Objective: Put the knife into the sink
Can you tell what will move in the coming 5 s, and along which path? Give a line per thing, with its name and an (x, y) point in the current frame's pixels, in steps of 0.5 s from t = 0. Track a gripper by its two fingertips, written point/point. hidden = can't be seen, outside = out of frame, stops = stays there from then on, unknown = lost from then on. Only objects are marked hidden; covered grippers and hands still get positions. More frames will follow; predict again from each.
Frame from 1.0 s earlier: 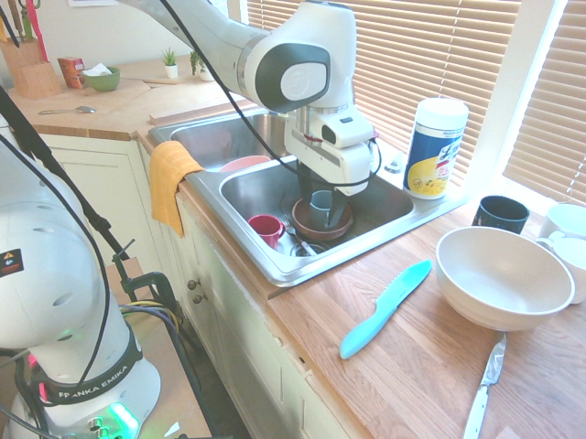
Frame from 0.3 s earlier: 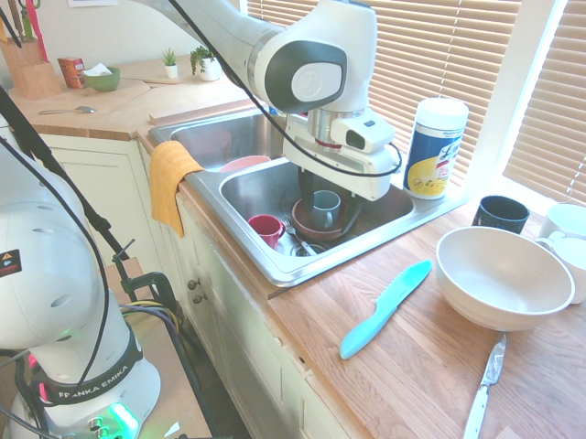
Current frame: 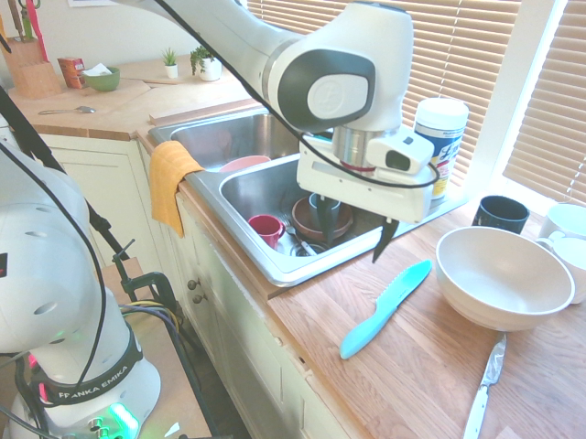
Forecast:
turquoise plastic knife: (385, 307) (385, 307) (385, 307) (383, 308) (380, 308) (372, 308) (372, 300) (373, 249) (375, 198) (347, 178) (329, 201)
gripper: (375, 255)/(332, 238) (394, 298)/(346, 280) (396, 318)/(349, 299) (397, 321)/(350, 302) (389, 316)/(356, 302) (380, 312)/(365, 306) (376, 308)/(368, 304) (395, 269)/(387, 266) (376, 202)/(369, 199) (339, 173)/(334, 171) (323, 201)/(319, 198)

